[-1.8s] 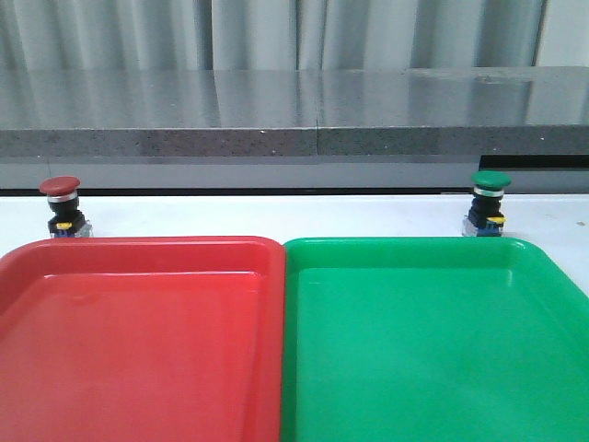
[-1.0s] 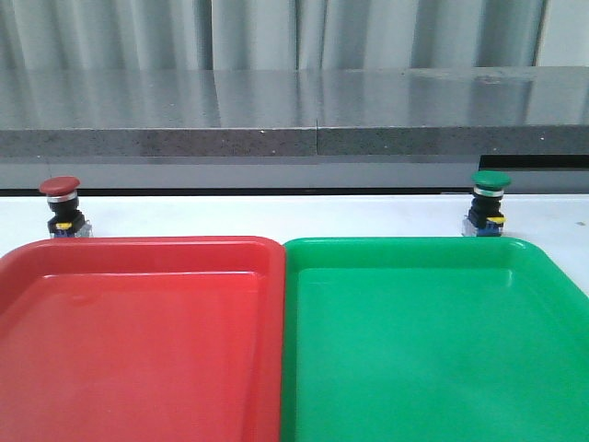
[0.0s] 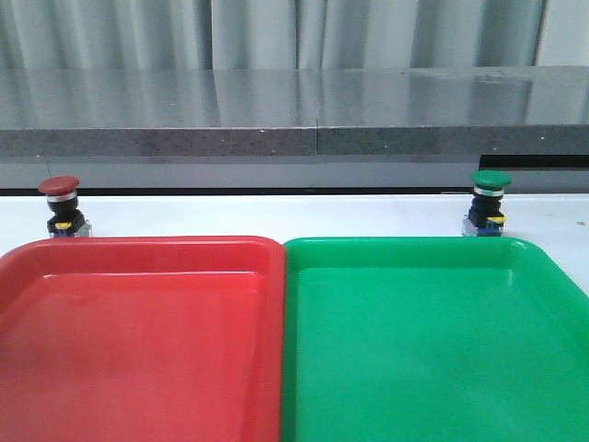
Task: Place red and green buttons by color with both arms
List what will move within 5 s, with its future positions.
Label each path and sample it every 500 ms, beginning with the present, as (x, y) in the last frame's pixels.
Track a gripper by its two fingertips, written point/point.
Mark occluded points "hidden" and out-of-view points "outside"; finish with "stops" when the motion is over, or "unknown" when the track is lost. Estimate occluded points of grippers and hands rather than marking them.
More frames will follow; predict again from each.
red push button: (64, 210) (64, 210) (64, 210) (64, 210) (86, 145) (86, 236) (81, 330) stops
robot's left gripper: outside (32, 152)/(95, 141) (77, 225)/(133, 217) (93, 233)/(124, 229) (115, 165)/(145, 159) (119, 251)/(159, 245) (111, 359)/(155, 351) (101, 350)/(177, 335) (71, 162)/(86, 156) outside outside

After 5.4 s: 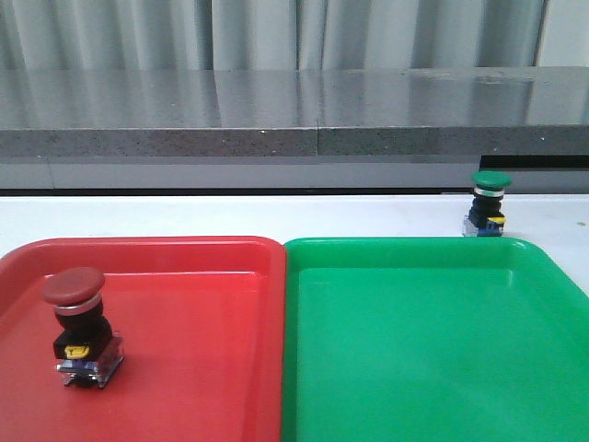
green push button: (487, 205) (487, 205) (487, 205) (487, 205) (487, 205) (487, 205) (487, 205) (487, 205) (486, 185) (469, 170) (434, 246)
robot's right gripper: outside outside outside outside outside outside (519, 91)/(578, 97) (461, 172)/(512, 177) (465, 197)/(499, 200) (440, 136)/(480, 139) (371, 275)/(417, 275)

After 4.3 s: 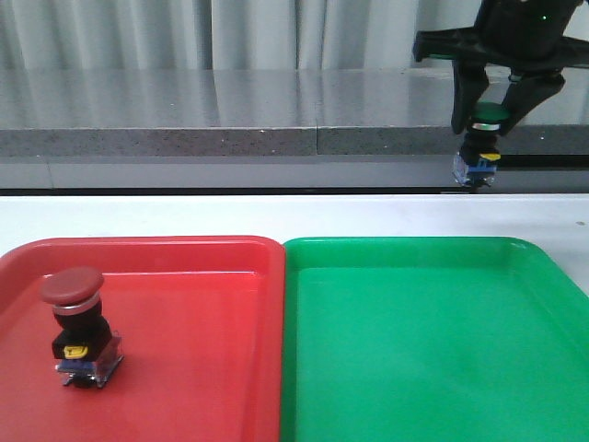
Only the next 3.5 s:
green push button: (480, 146) (445, 221) (410, 297) (406, 306) stops
robot's right gripper: (455, 135)/(492, 137) (382, 226)/(427, 228) (366, 299)/(423, 299) (444, 162)/(507, 169) outside outside stops

